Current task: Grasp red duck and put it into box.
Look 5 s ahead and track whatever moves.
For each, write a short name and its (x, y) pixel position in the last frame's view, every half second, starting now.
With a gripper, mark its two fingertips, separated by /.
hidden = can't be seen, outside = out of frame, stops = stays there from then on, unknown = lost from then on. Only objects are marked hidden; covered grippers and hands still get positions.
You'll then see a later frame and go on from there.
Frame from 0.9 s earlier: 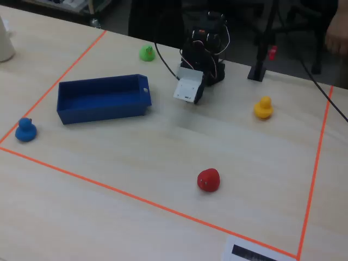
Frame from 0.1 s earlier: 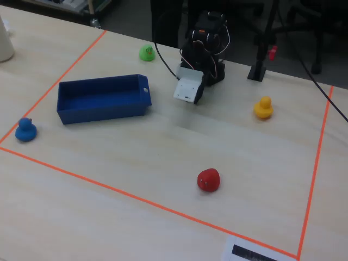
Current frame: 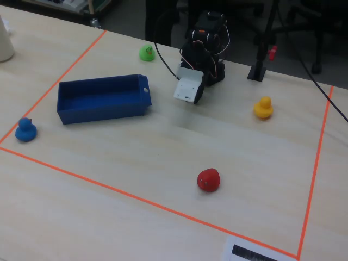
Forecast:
gripper: (188, 103)/(192, 104) (188, 103)/(192, 104) (188, 103)/(192, 104) (188, 103)/(192, 104) (188, 103)/(192, 104) (191, 113)/(197, 114) (205, 130)/(224, 130) (196, 161)/(217, 162) (196, 178)/(220, 179) (196, 185)/(221, 187) (195, 185)/(204, 186)

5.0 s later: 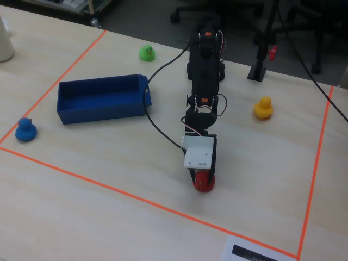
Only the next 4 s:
red duck: (204, 181) (201, 182) (150, 127) (104, 93) (94, 88) (100, 96) stops
gripper: (195, 185)/(204, 186) (192, 185)/(196, 186) (145, 133)/(148, 134) (80, 76)/(81, 78) (90, 89)/(90, 91) (91, 90)/(91, 93) (88, 86)/(89, 92) (158, 78)/(158, 78) (186, 98)/(186, 98)

